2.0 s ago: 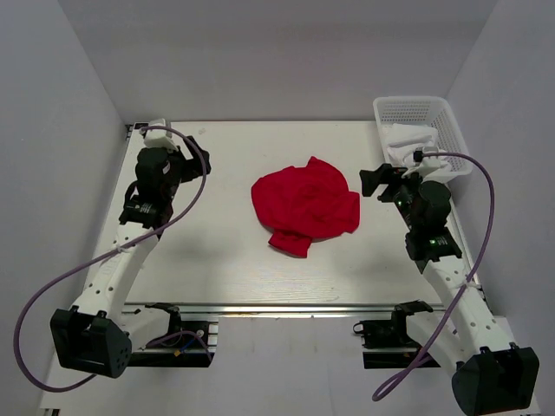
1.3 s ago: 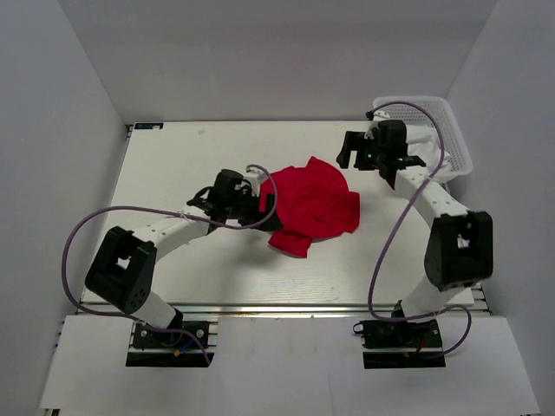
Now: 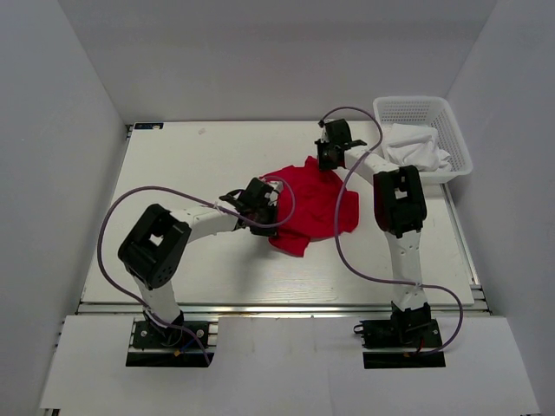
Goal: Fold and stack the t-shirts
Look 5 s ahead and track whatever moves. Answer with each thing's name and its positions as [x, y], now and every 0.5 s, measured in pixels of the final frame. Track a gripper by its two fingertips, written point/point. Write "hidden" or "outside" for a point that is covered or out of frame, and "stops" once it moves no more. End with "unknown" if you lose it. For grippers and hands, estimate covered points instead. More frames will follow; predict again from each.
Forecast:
red t-shirt: [305, 205] [310, 180] [308, 154] [305, 160] [303, 190] [287, 215] [273, 201] [273, 201] [273, 201] [273, 201] [265, 198]
robot's left gripper: [277, 235]/[277, 235] [248, 186]/[248, 186] [184, 147]/[184, 147] [113, 132]/[113, 132] [157, 127]/[157, 127] [203, 170]/[203, 170] [181, 155]/[203, 150] [195, 168]/[221, 163] [237, 216]/[260, 218] [231, 224]/[255, 225] [241, 227]/[265, 231]
robot's right gripper: [320, 167]/[320, 167] [360, 117]/[360, 117] [421, 84]/[421, 84] [506, 60]/[506, 60] [460, 96]/[460, 96] [357, 150]/[357, 150] [328, 135]/[351, 134] [323, 164]/[349, 159] [314, 245]/[335, 237] [324, 238]/[324, 238] [321, 171]/[321, 171]

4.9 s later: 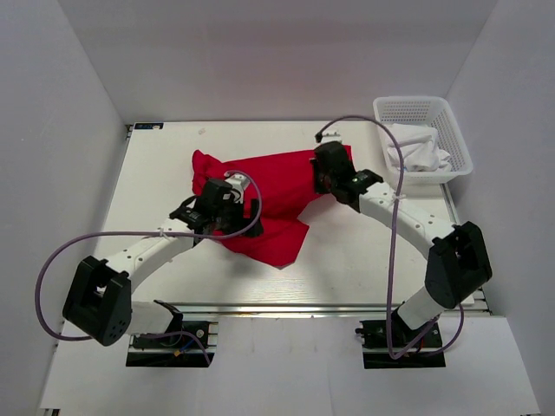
red t-shirt: [265, 198] [266, 193] [266, 191] [268, 187] [272, 178] [269, 183] [269, 177] [269, 174] [269, 171] [260, 179] [262, 179]
robot's left gripper: [239, 226]/[263, 230] [269, 239]/[289, 248] [281, 256]/[293, 263] [272, 257]/[272, 257] [260, 265]/[260, 265] [242, 247]/[242, 247] [224, 197]/[224, 197] [220, 183]/[220, 183] [211, 173]/[211, 173] [205, 172]/[205, 172] [209, 182]/[209, 182]
robot's right gripper: [319, 181]/[319, 181] [331, 129]/[331, 129] [334, 126]/[334, 126] [329, 113]/[329, 113] [303, 102]/[325, 97] [323, 115]/[348, 112] [345, 175]/[367, 173] [341, 173]/[356, 169] [349, 173]/[349, 173] [336, 195]/[346, 192] [322, 212]/[334, 206]

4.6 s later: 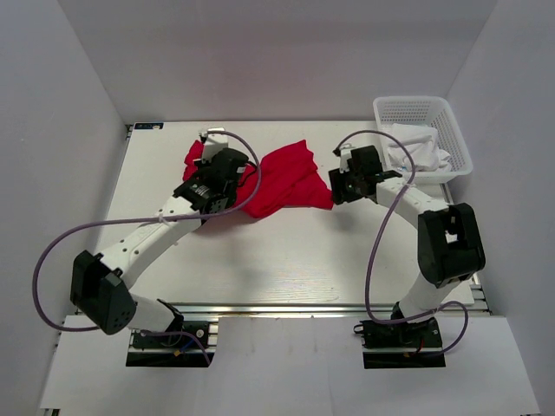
red t-shirt: [258, 180] [263, 179] [268, 178] [269, 183] [269, 189] [265, 170] [264, 176] [263, 213] [268, 205] stops
robot's left gripper: [208, 175]/[208, 175] [209, 182]/[209, 182] [194, 171]/[194, 171] [113, 136]/[113, 136] [107, 110]/[107, 110] [110, 103]/[110, 103] [99, 102]/[99, 102] [152, 83]/[152, 83] [208, 120]/[208, 120] [197, 116]/[217, 116] [192, 122]/[218, 121]
robot's right gripper: [331, 199]/[344, 195] [323, 213]/[334, 208] [333, 177]/[333, 177] [397, 113]/[397, 113] [422, 109]/[422, 109] [435, 111]/[435, 111] [457, 121]/[457, 121] [412, 121]/[412, 121] [364, 143]/[364, 143] [347, 124]/[352, 123] [331, 138]/[356, 135]

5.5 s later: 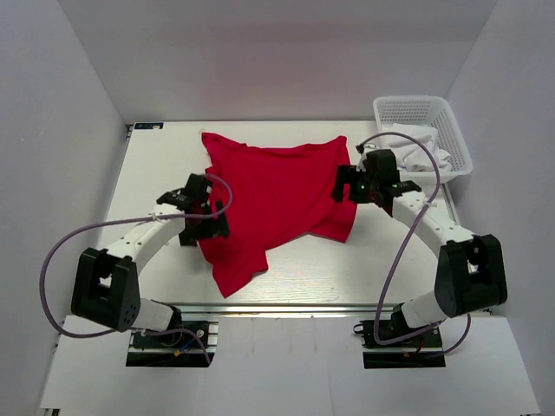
red t-shirt: [269, 204] [269, 204] [269, 203] [270, 201] [272, 196] [273, 171] [271, 170] [264, 192] [272, 219] [269, 222] [267, 214]
robot's left gripper: [198, 244]/[225, 237] [214, 287]/[237, 282] [229, 291]/[230, 291] [229, 277]/[229, 277] [228, 257]/[228, 257] [187, 154]/[187, 154] [106, 109]/[106, 109] [50, 96]/[50, 96] [131, 88]/[131, 88] [213, 121]/[213, 121] [201, 120]/[223, 119]
robot's right gripper: [332, 195]/[355, 195] [341, 203]/[365, 207] [342, 221]/[366, 225] [341, 235]/[351, 237] [344, 226]/[344, 226] [380, 161]/[380, 161] [442, 114]/[442, 114] [503, 136]/[503, 136] [429, 127]/[429, 127] [366, 159]/[366, 159] [337, 125]/[354, 126]

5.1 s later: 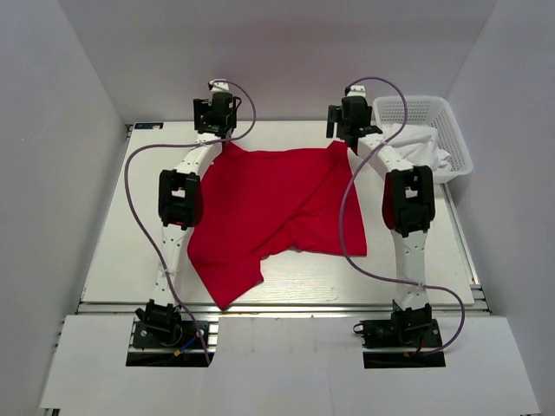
red t-shirt: [267, 211] [267, 211] [268, 208] [269, 199] [269, 183] stops
robot's left gripper: [200, 119]/[223, 118] [191, 153]/[219, 148] [197, 219]/[223, 214] [195, 198]/[219, 192] [199, 179]/[223, 175] [205, 242]/[231, 237] [211, 260]/[226, 258] [221, 250]/[221, 250] [222, 247]/[222, 247] [222, 246]/[222, 246] [221, 241]/[221, 241]
robot's right gripper: [334, 130]/[357, 131] [334, 166]/[358, 169] [326, 215]/[348, 219] [336, 192]/[359, 198] [335, 172]/[359, 174] [350, 192]/[375, 196] [355, 192]/[381, 198] [360, 218]/[386, 225] [364, 227]/[380, 233] [358, 218]/[372, 224] [362, 215]/[362, 215]

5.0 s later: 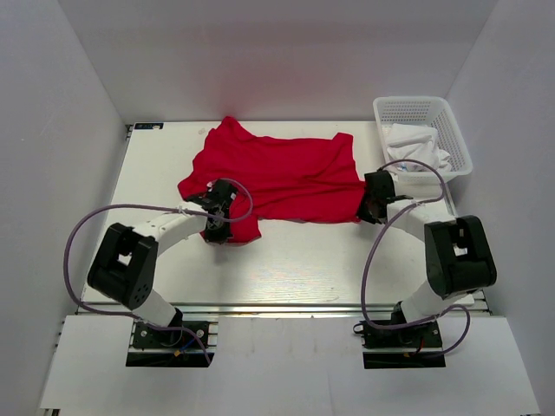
red t-shirt: [269, 181] [277, 170] [269, 172] [262, 205] [271, 249] [282, 244] [278, 212] [277, 215] [278, 220] [278, 224] [278, 225]
robot's left gripper: [221, 241]/[221, 241] [189, 161]/[189, 161] [125, 108]/[125, 108] [17, 116]/[17, 116] [131, 106]/[131, 106] [211, 148]/[211, 148] [214, 130]/[214, 130] [212, 152]/[212, 152] [205, 177]/[205, 177] [197, 230]/[218, 226] [203, 184]/[228, 179]
robot's right gripper: [362, 215]/[362, 215] [381, 155]/[381, 155] [433, 108]/[433, 108] [487, 152]/[487, 152] [440, 161]/[440, 161] [384, 181]/[384, 181] [373, 148]/[373, 148] [371, 152]/[371, 152] [378, 160]/[378, 160] [373, 190]/[385, 191] [354, 170]/[380, 172]

